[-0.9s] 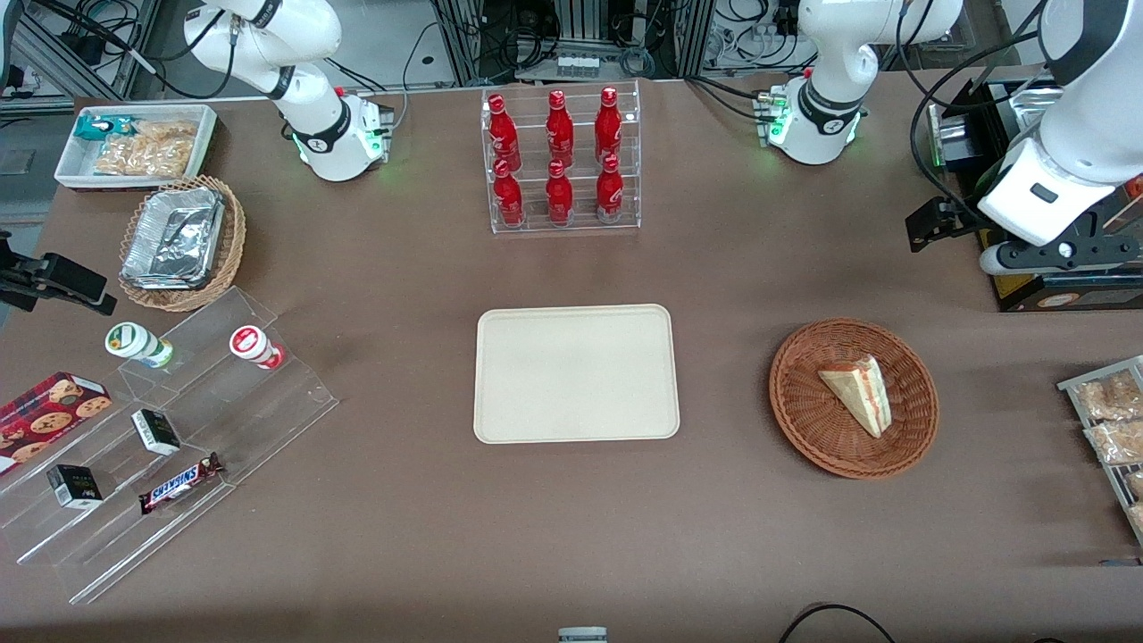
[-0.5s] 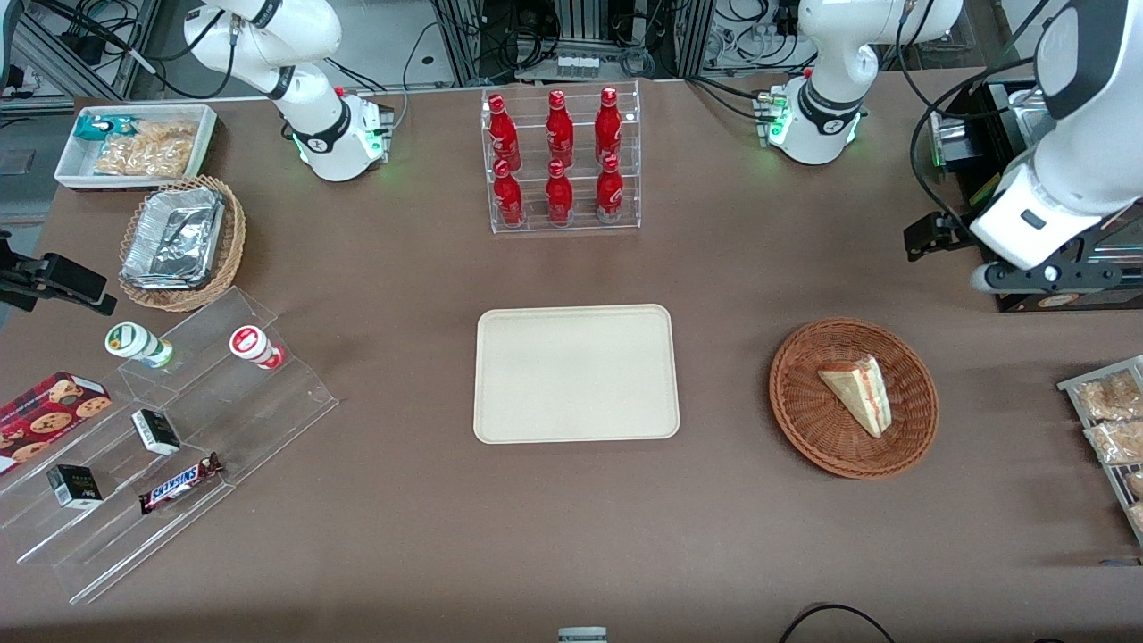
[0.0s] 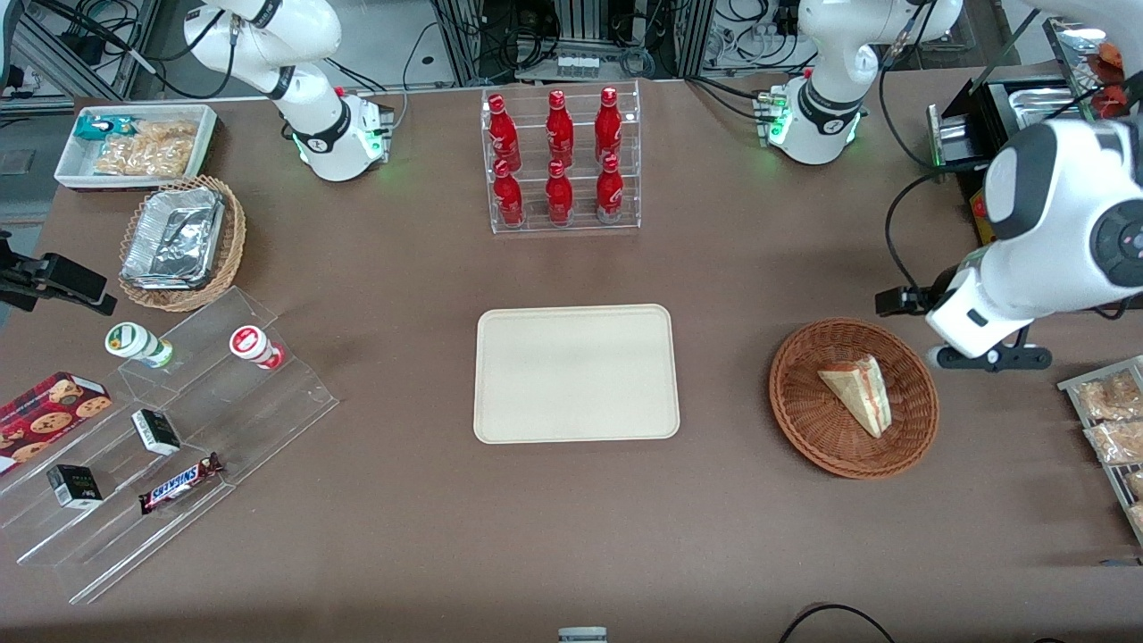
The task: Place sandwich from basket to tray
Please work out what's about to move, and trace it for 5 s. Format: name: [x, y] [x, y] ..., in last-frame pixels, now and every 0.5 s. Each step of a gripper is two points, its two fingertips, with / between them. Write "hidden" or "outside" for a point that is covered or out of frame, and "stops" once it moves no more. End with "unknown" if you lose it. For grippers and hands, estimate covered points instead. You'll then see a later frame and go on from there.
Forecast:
triangular wrapped sandwich: [859, 393] [859, 393] [859, 393] [859, 393] [866, 393] [804, 391] [701, 390] [620, 385] [580, 381] stops
gripper: [885, 311]/[947, 310] [867, 348]/[921, 338] [853, 377]/[897, 355] [846, 388]/[876, 359] [860, 382]/[870, 371] [808, 377]/[816, 374] [703, 371]/[711, 370] [620, 363]/[628, 361] [576, 362]/[584, 361] [563, 363]/[590, 358] [577, 347]/[629, 334]

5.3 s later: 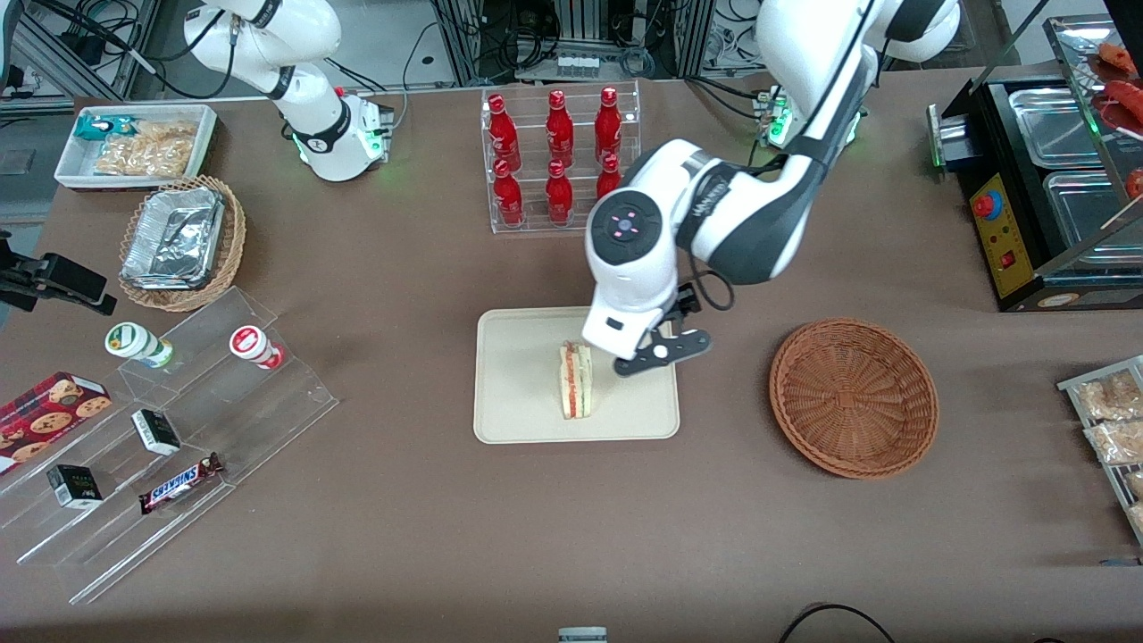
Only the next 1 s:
gripper: [624, 339]/[678, 321] [728, 353]/[785, 334] [823, 314]/[886, 305]

